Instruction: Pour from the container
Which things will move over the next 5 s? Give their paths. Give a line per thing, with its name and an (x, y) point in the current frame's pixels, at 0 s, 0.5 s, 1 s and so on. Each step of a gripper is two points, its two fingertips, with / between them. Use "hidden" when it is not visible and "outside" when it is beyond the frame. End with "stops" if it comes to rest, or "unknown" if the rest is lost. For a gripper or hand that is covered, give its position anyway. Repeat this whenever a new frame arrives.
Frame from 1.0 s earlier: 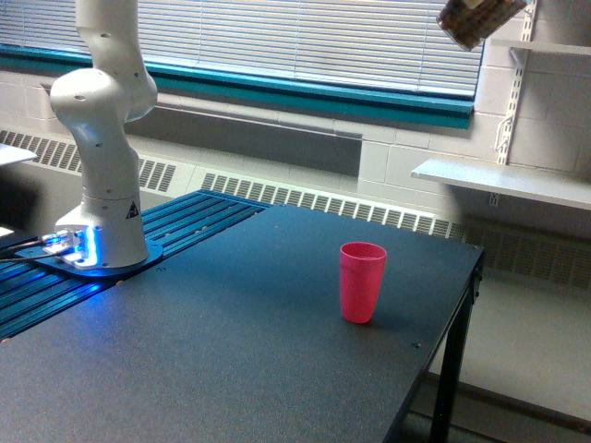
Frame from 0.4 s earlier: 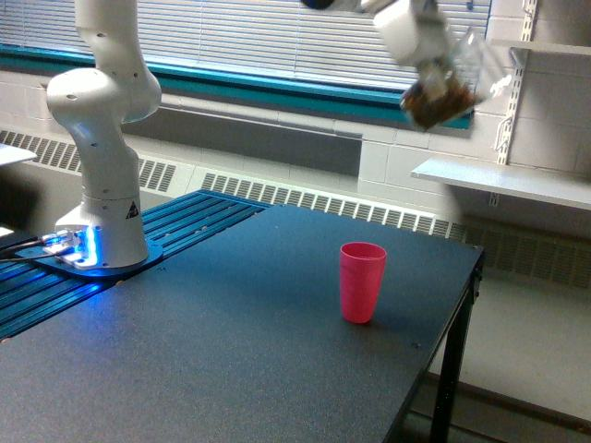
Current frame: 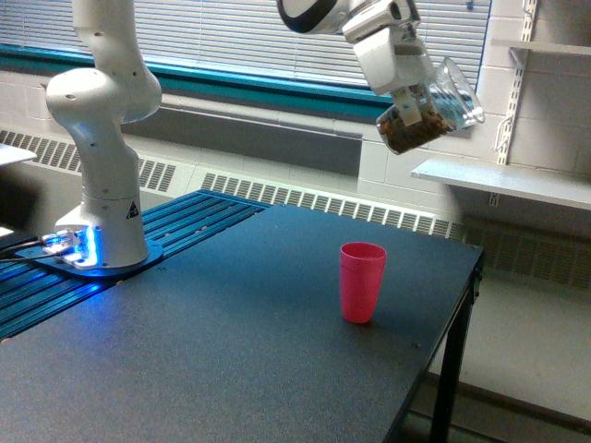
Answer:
clear plastic cup: (430, 110) (397, 118) (362, 156) (345, 175) (329, 191) (318, 202) (317, 207) (321, 204) stops
gripper: (422, 126)/(424, 126) (392, 131)/(393, 130) (358, 166)/(359, 166) (343, 184)/(343, 183) (325, 200)/(325, 199) (313, 210)/(313, 209) (311, 215)/(310, 214) (315, 212)/(314, 211) (316, 209)/(315, 209) stops

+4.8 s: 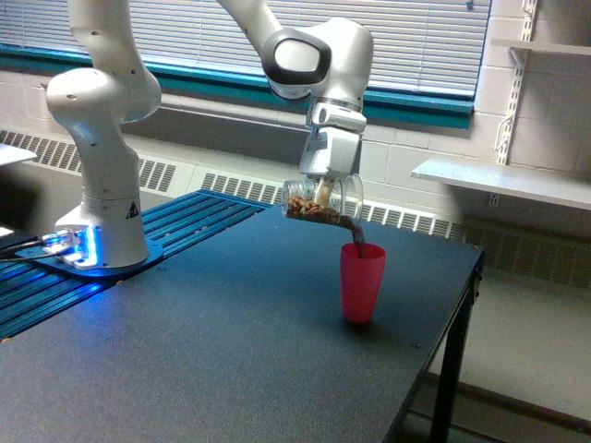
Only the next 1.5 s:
clear plastic cup: (323, 200) (320, 198) (322, 194) (324, 188)
gripper: (317, 206)/(316, 206) (315, 204)/(313, 204) (316, 199)/(315, 198) (318, 192)/(316, 192)

